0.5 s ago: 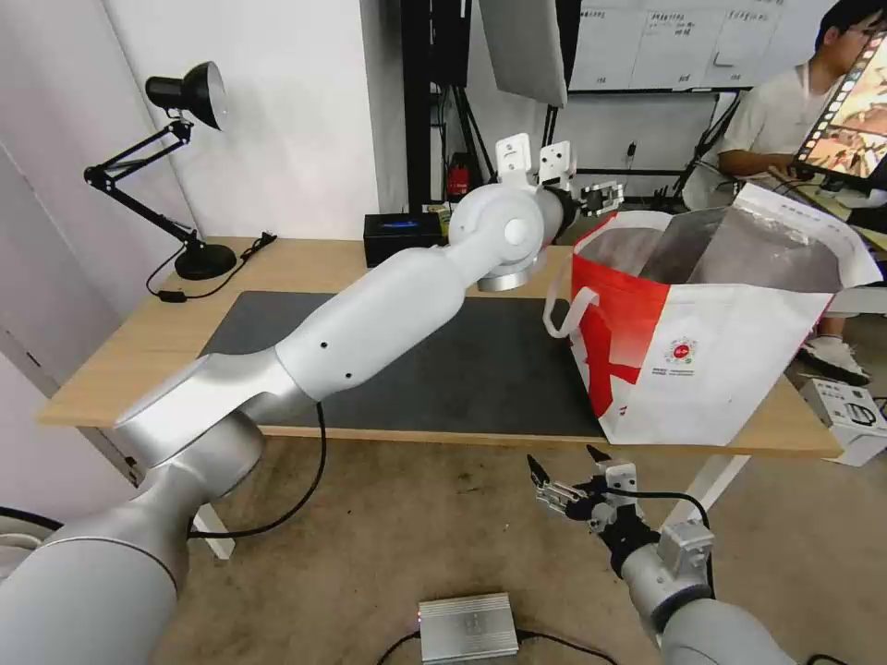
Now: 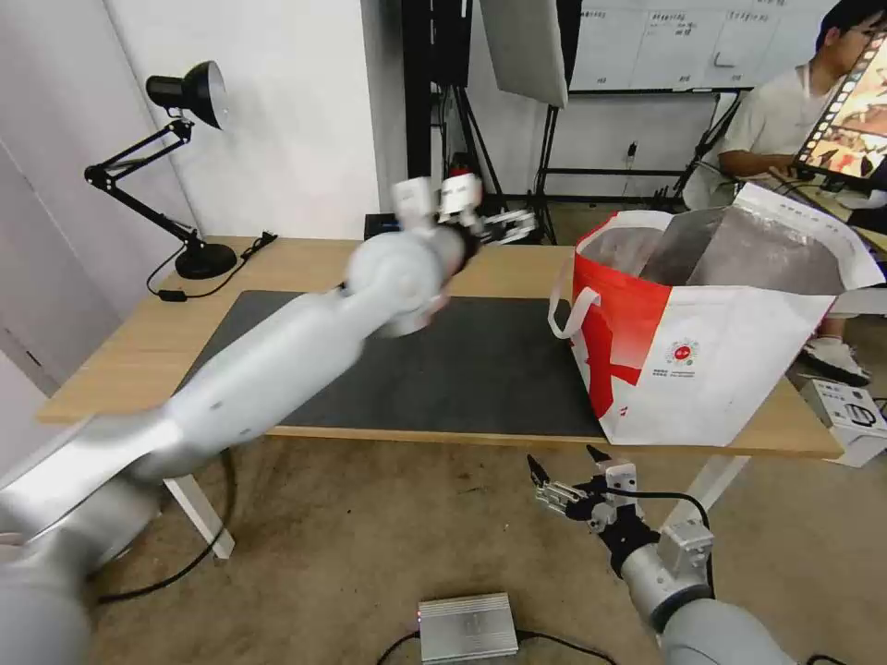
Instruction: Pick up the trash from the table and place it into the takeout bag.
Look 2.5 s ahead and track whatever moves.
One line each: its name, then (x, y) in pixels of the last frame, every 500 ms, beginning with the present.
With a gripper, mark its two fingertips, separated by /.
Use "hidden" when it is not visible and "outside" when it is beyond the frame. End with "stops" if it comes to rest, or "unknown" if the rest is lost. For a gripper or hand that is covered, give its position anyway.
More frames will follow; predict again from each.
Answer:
robot's left gripper: (479, 220)/(538, 211) (348, 256)/(400, 251) (246, 312)/(302, 308) (215, 357)/(272, 351) (207, 414)/(265, 410) (206, 435)/(263, 432)

